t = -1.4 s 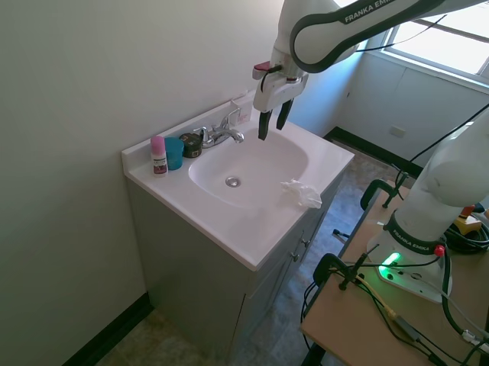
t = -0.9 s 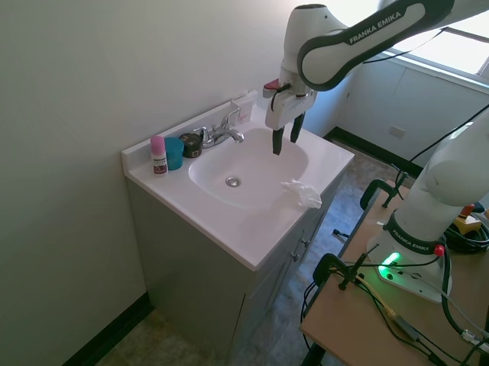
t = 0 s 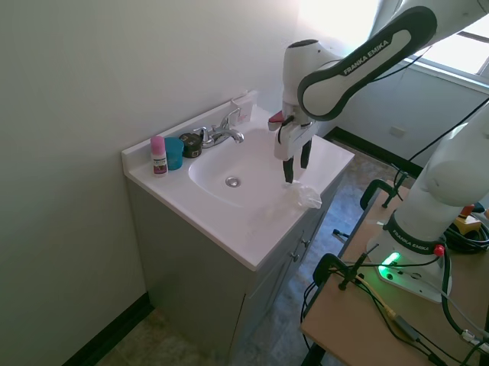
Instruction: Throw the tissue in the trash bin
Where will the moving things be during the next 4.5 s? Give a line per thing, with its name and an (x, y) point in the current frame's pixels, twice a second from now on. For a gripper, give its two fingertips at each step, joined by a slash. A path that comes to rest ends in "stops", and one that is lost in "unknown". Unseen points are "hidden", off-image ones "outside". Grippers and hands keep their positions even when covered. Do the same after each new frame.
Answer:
crumpled white tissue: (303, 194) (310, 195) (312, 195) (313, 194) (311, 180) (313, 110) (321, 97) (316, 112) (309, 120) hidden
robot gripper with black fingers: (290, 182)/(303, 168) (291, 192)/(304, 177) (293, 194)/(303, 183) (295, 192)/(301, 186) (296, 176)/(300, 172) (304, 103)/(308, 100) (316, 89)/(319, 88) (312, 104)/(315, 104) (303, 111)/(309, 111) (300, 103)/(312, 105)

